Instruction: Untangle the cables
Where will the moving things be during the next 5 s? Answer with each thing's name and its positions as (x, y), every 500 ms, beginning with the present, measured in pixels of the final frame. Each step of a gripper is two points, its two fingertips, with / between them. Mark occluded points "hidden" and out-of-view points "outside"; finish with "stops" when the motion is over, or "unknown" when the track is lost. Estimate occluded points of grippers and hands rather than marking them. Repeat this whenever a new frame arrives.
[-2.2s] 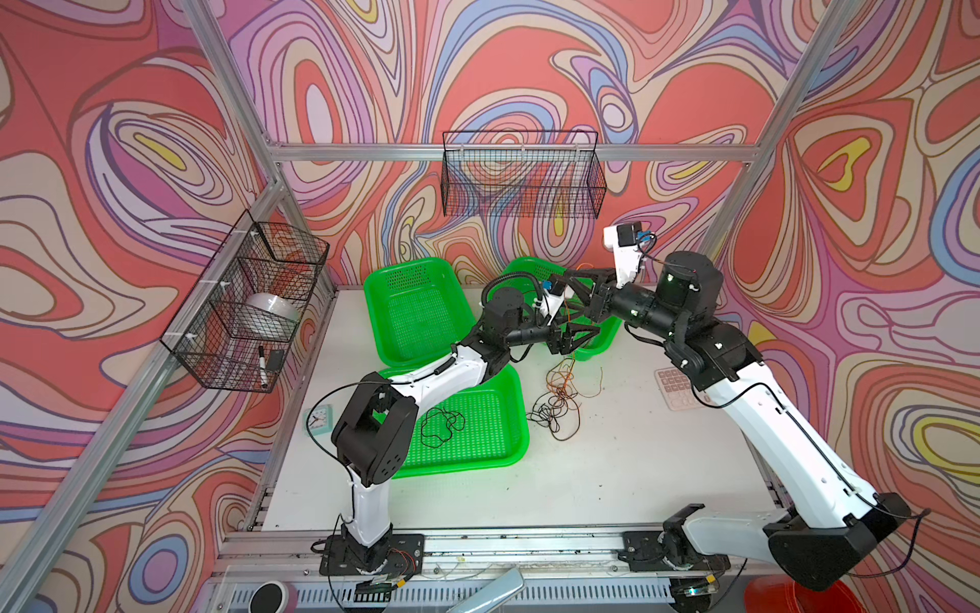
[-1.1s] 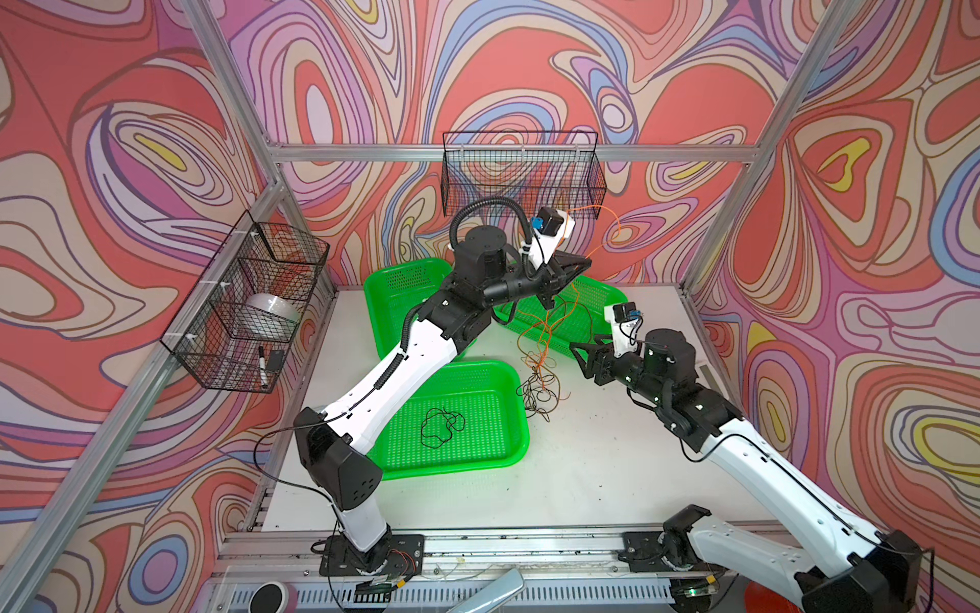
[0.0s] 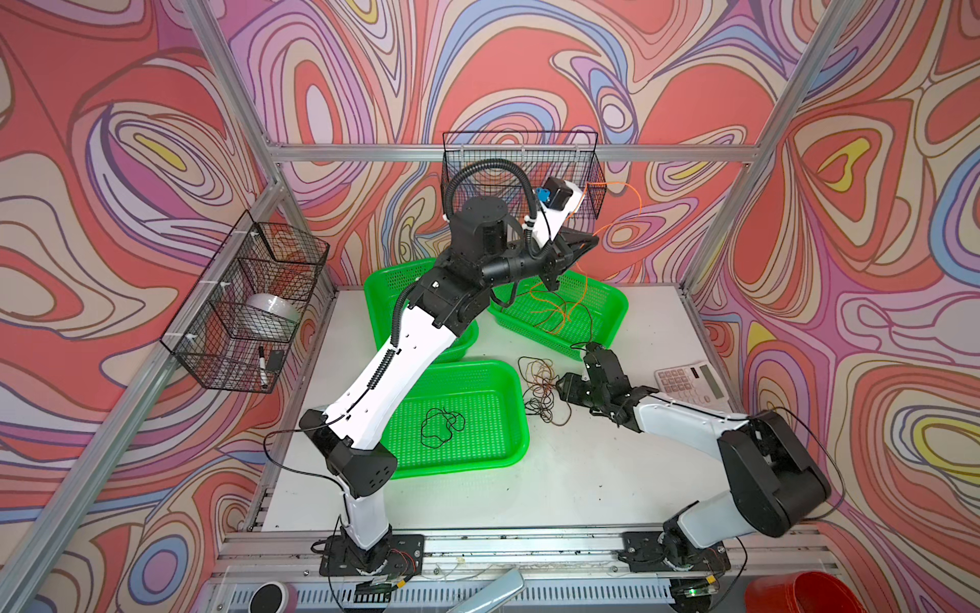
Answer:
orange cable: (582, 273) (499, 273) (448, 310) (424, 328) stops
robot's left gripper: (595, 239)/(596, 239) (516, 223)/(517, 224) (439, 269)/(440, 269) (429, 292)/(446, 292) (422, 297)/(445, 296) (469, 313)/(495, 320) (477, 329)/(503, 340) (481, 330)/(506, 344) (475, 328)/(500, 342) stops
robot's right gripper: (556, 384)/(573, 388) (571, 382)/(592, 383) (573, 380)/(591, 381) (564, 388)/(581, 390) (553, 383)/(569, 385) (564, 388)/(564, 388) (567, 371)/(577, 371) (536, 368)/(548, 371) (529, 364)/(534, 366) (526, 365)/(535, 368) (532, 363)/(544, 367)

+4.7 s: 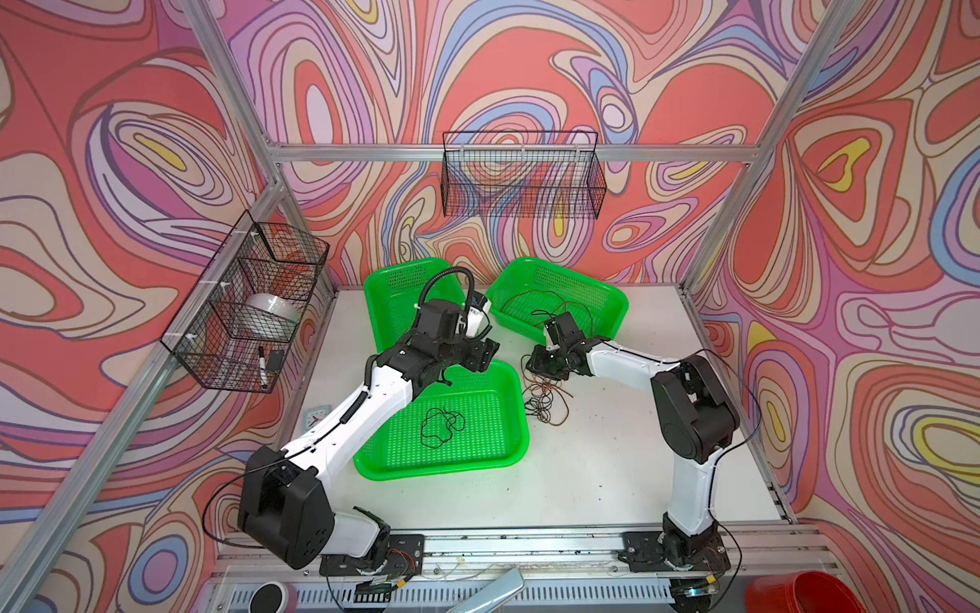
orange cable: (541, 385) (541, 385) (541, 385) (541, 385) (541, 375) (547, 364) (552, 354) (561, 341) (577, 316) (576, 310) (580, 305)
robot's left gripper: (473, 333)/(498, 346) (472, 334)/(497, 347) (471, 333)/(496, 347) (471, 333)/(495, 346) (483, 335)/(507, 349) (527, 343)/(550, 360) (556, 333)/(566, 340) (573, 328)/(573, 328) (585, 297)/(585, 298) (587, 270)/(587, 271) (595, 266)/(595, 267)
robot's right gripper: (527, 366)/(537, 370) (531, 362)/(544, 367) (526, 368)/(538, 373) (527, 367)/(527, 367) (534, 349)/(534, 349) (550, 320)/(550, 320) (562, 316)/(562, 316) (570, 315)/(577, 315) (582, 326)/(610, 321) (586, 342)/(612, 335) (550, 364)/(567, 358)

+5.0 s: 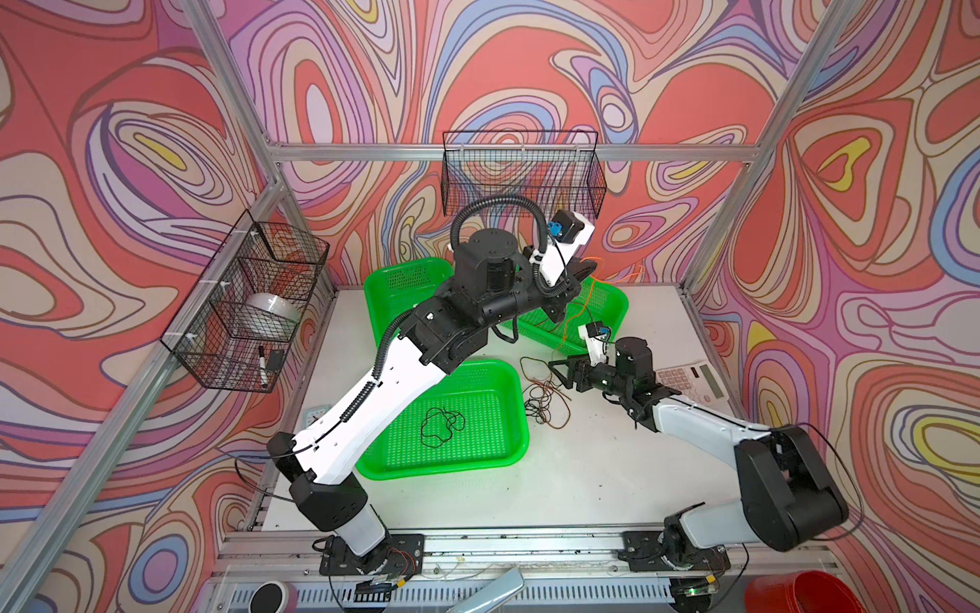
orange cable: (580, 305) (579, 300) (580, 291) (535, 294) (513, 292) (444, 299) (429, 318) (426, 327) (424, 333) hidden hidden
robot's left gripper: (595, 266)/(595, 266) (591, 265)/(591, 266) (563, 268)/(563, 269) (497, 282)/(498, 283) (448, 286)/(449, 286) (412, 294)/(413, 294) (400, 300)/(401, 300) (398, 304)/(399, 303) (390, 306)/(422, 303) (426, 318)/(461, 324) (436, 315)/(468, 323)
robot's right gripper: (549, 365)/(566, 360) (550, 357)/(550, 357) (561, 330)/(561, 330) (577, 301)/(577, 301) (563, 289)/(563, 289) (485, 278)/(485, 278) (457, 308)/(457, 308) (453, 312)/(466, 307) (508, 303)/(524, 299) (532, 361)/(545, 361) (535, 357)/(535, 357)

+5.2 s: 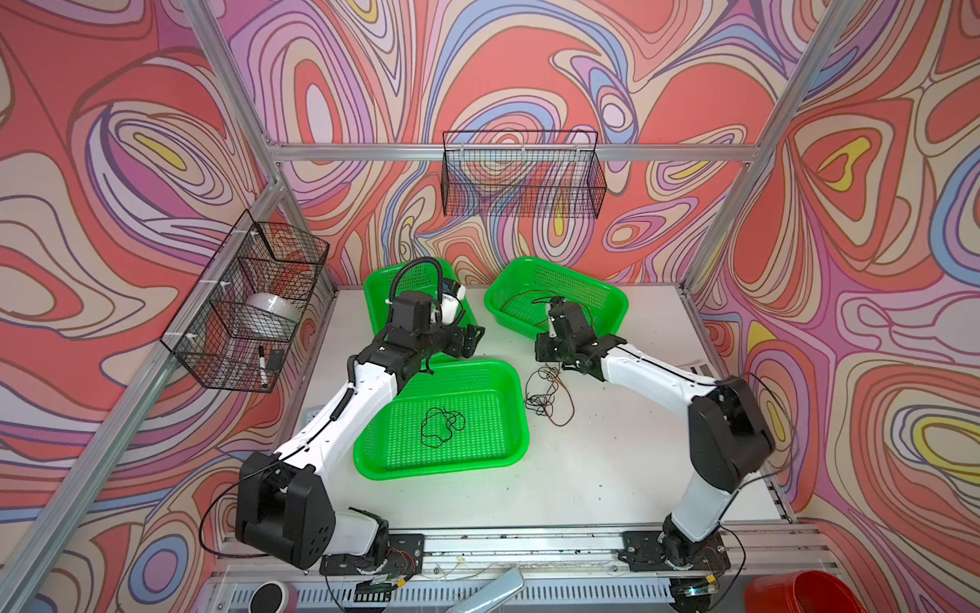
red cable: (554, 395) (551, 364) (567, 343) (573, 313) (588, 297) (602, 295) (601, 296) (603, 293) (603, 290) (617, 282) (628, 276)
black cable: (542, 392) (546, 374) (570, 370) (563, 366) (571, 366) (585, 366) (583, 371) (585, 368) (588, 364) (580, 375) (580, 382)
black cable: (541, 403) (543, 380) (564, 377) (560, 374) (564, 380) (576, 383) (576, 390) (576, 386) (577, 379) (573, 391) (570, 400)
robot's left gripper: (457, 321)/(485, 332) (533, 350)/(554, 368) (551, 351)/(570, 363) (569, 357)/(578, 362) (566, 374)/(581, 382) (575, 365)/(594, 381) (588, 371)/(605, 386) (577, 359)/(591, 373) (589, 339)/(609, 359) (579, 367)/(582, 370) (556, 389)/(576, 403)
robot's right gripper: (540, 343)/(540, 343) (558, 317)/(558, 317) (569, 293)/(569, 293) (583, 253)/(583, 253) (610, 206)/(610, 206) (605, 230)/(605, 230) (609, 237)/(609, 237) (608, 239)/(608, 239) (603, 236)/(603, 236) (637, 197)/(637, 197) (654, 176)/(654, 176)

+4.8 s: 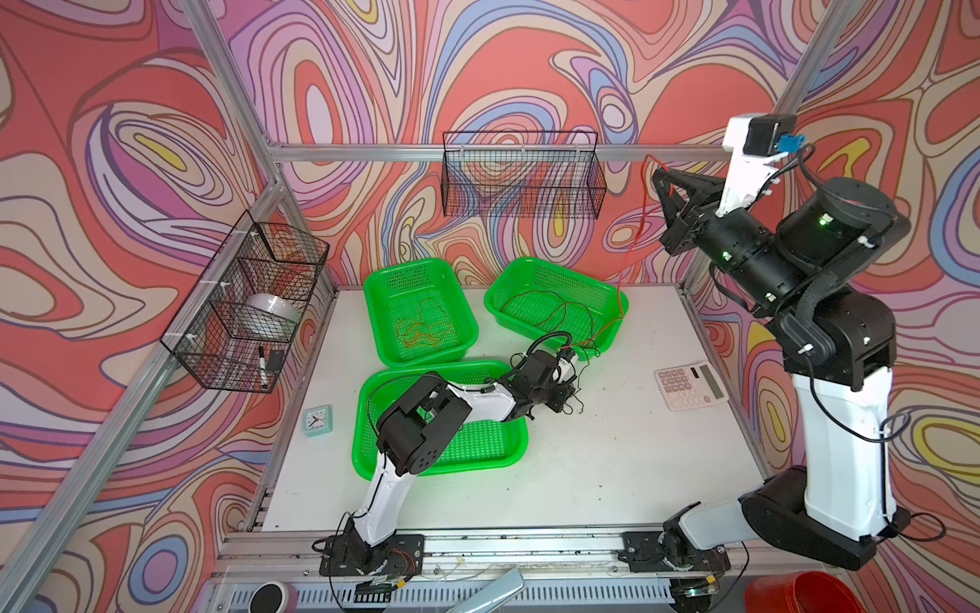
red cable: (626, 276) (632, 277) (622, 276) (612, 272) (618, 265) (657, 256) (632, 267) (592, 283) (563, 297) (554, 300) (558, 311)
black cable: (574, 383) (591, 378) (579, 380) (573, 383) (573, 380) (563, 388) (560, 391) stops
robot's left gripper: (565, 385)/(575, 392) (560, 380)/(586, 404) (561, 362)/(586, 393) (584, 338)/(610, 372) (592, 342)/(606, 358) (566, 377)/(575, 386) (555, 351)/(584, 378) (545, 357)/(572, 383) (535, 363)/(559, 389) (532, 367)/(554, 393) (528, 368)/(551, 393)
robot's right gripper: (656, 174)/(656, 174) (638, 192)/(638, 192) (638, 206)/(638, 206) (620, 218)/(620, 218) (634, 213)/(634, 213) (684, 171)/(684, 171) (631, 204)/(631, 204) (590, 199)/(590, 199) (553, 219)/(553, 219) (541, 220)/(541, 220) (561, 279)/(563, 278)

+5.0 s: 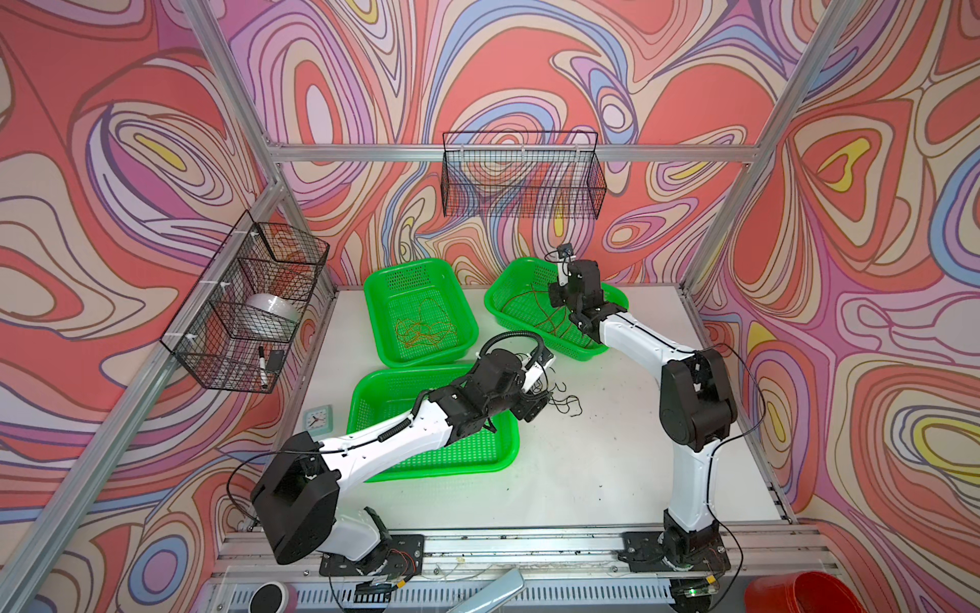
black cable: (557, 394) (557, 394) (557, 394) (557, 393) (555, 384) (559, 360) (565, 343) (573, 331) (573, 328) (528, 332) (470, 399)
black cable: (567, 403) (567, 403) (567, 403) (567, 403) (566, 402) (565, 400) (565, 398) (562, 391) (547, 377) (532, 370) (530, 369)
robot's left gripper: (528, 368)/(551, 393) (527, 368)/(551, 393) (520, 364)/(545, 385) (518, 362)/(543, 380) (515, 358)/(543, 379) (526, 358)/(554, 383) (550, 346)/(579, 369) (576, 344)/(576, 345) (581, 309)/(581, 310) (554, 282)/(555, 283) (481, 334)/(482, 334)
robot's right gripper: (560, 276)/(560, 276) (557, 283)/(579, 279) (553, 333)/(568, 331) (547, 382)/(559, 384) (552, 374)/(552, 374) (560, 336)/(560, 336) (566, 317)/(566, 317) (579, 307)/(587, 307) (577, 368)/(599, 359) (562, 366)/(577, 357) (552, 355)/(567, 351)

